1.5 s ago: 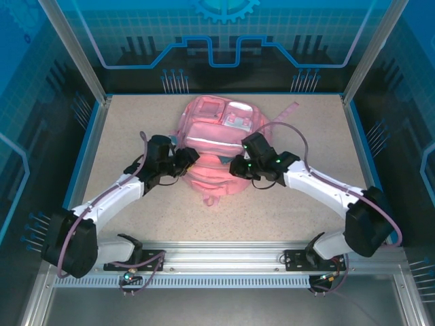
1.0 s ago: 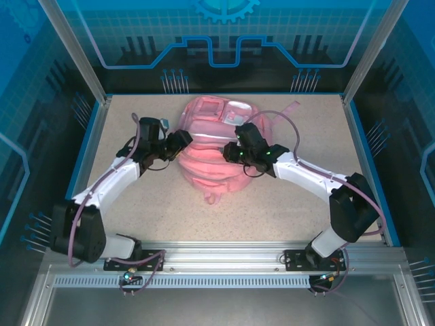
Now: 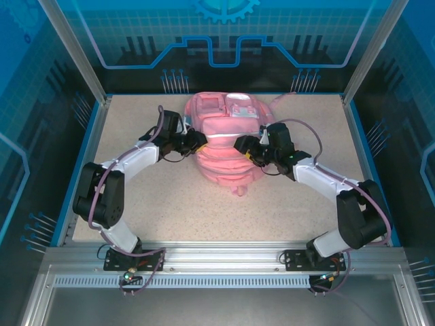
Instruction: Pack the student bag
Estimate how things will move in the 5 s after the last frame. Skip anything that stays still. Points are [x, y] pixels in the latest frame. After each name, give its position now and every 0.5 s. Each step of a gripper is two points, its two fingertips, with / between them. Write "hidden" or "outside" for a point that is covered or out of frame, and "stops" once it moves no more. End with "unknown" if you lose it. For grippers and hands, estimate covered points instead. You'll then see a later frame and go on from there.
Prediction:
pink backpack: [228, 139] [230, 139] [232, 139] [237, 141] [237, 141] [237, 141] [236, 141] [228, 142] [221, 143] stops
robot's left gripper: [206, 144]/[208, 143] [210, 145]/[212, 143] [197, 145]/[208, 140] [203, 151]/[214, 156] [210, 146]/[217, 155] [217, 150]/[219, 154] [216, 159]/[217, 159] [226, 174]/[226, 174] [220, 163]/[233, 169] [191, 163]/[209, 157] [193, 165]/[208, 158]
robot's right gripper: [234, 145]/[244, 153] [231, 139]/[238, 146] [244, 139]/[245, 140] [258, 146]/[259, 147] [258, 146]/[259, 148] [257, 145]/[258, 147] [251, 147]/[252, 149] [237, 147]/[238, 148] [247, 155]/[257, 161] [233, 173]/[245, 170] [229, 169]/[238, 164]

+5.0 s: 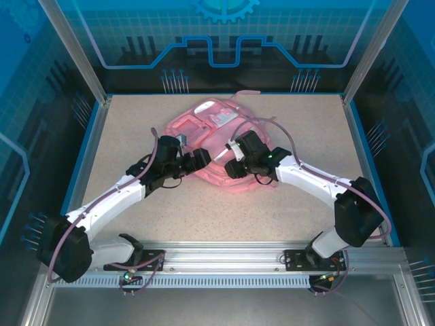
pink backpack: [220, 143] [220, 143] [220, 143] [218, 144] [209, 147] [200, 149] stops
robot's left gripper: [193, 165]/[208, 158] [207, 163]/[215, 156] [211, 162]/[215, 158] [210, 161]/[210, 161] [175, 158]/[184, 150] [172, 168]/[179, 158] [181, 161]/[182, 160] [181, 161]/[182, 160] [178, 158]/[184, 154] [127, 150]/[149, 138] [117, 163]/[140, 154]
robot's right gripper: [229, 169]/[238, 164] [232, 169]/[236, 167] [233, 171]/[239, 167] [249, 162]/[250, 161] [232, 160]/[233, 160] [204, 166]/[204, 166] [203, 168]/[204, 168] [227, 158]/[228, 158] [232, 147]/[239, 144] [283, 130]/[310, 130] [294, 149]/[319, 148]

